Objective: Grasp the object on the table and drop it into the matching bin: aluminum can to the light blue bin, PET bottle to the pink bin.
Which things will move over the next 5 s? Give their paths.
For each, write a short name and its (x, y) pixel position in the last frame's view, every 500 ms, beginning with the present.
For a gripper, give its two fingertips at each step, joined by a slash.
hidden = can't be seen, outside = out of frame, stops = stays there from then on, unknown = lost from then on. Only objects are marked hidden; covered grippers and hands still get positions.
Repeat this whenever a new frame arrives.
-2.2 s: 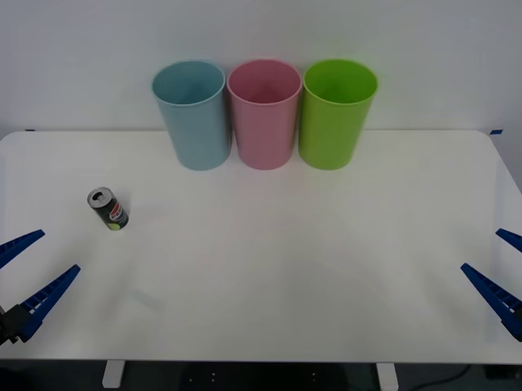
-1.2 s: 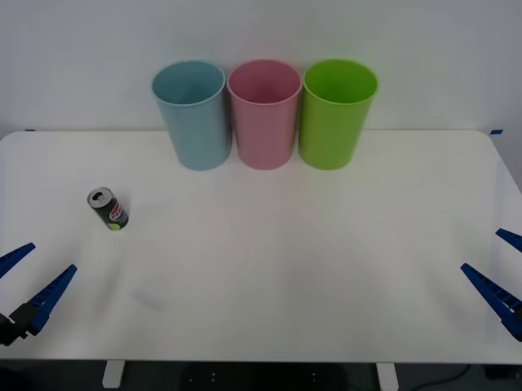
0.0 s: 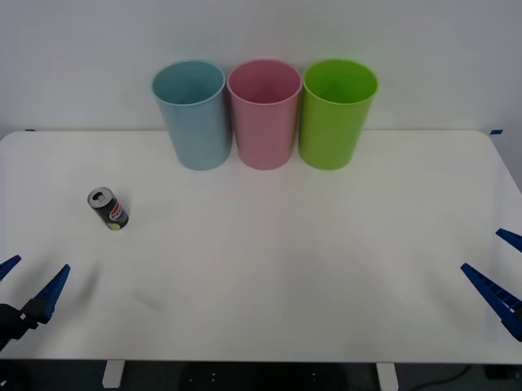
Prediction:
black Pepsi can: (108, 209) (108, 209) (108, 209) (108, 209) (108, 209) (108, 209) (108, 209) (104, 207) (97, 205) (83, 194) (72, 171)
left gripper: (20, 257)/(69, 266) (40, 241)/(87, 249) (61, 226)/(105, 233) (79, 213)/(121, 219) (93, 200)/(132, 206) (96, 196)/(134, 201) (101, 197)/(126, 201) (98, 197)/(118, 200) (89, 194)/(112, 197) (76, 183)/(99, 185) (64, 160)/(90, 162)

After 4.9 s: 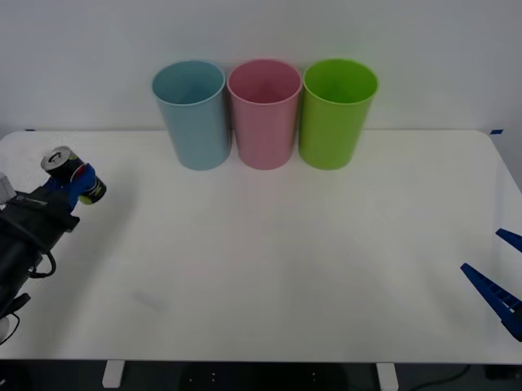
black Pepsi can: (73, 175) (67, 144) (76, 102) (111, 67) (145, 49) (167, 41) (188, 33) hidden hidden hidden hidden
left gripper: (65, 165)/(91, 166) (59, 132)/(84, 133) (68, 92)/(95, 92) (104, 59)/(129, 59) (137, 42)/(162, 42) (158, 34)/(183, 34) (179, 25)/(204, 26) (173, 22)/(210, 24) (167, 20)/(214, 24) (162, 29)/(206, 31) (141, 47)/(184, 52)

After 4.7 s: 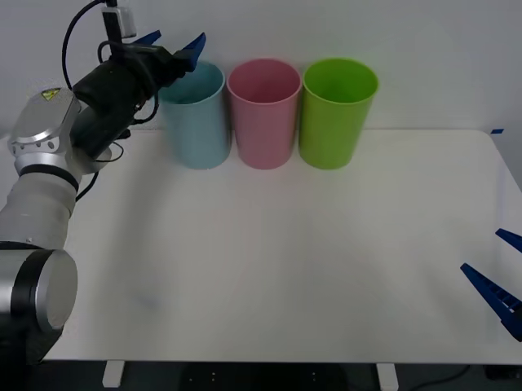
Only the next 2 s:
left gripper: (160, 32)/(204, 33) (132, 55)/(174, 61) (95, 89)/(135, 102) (37, 136)/(77, 159) (6, 184)/(44, 211)

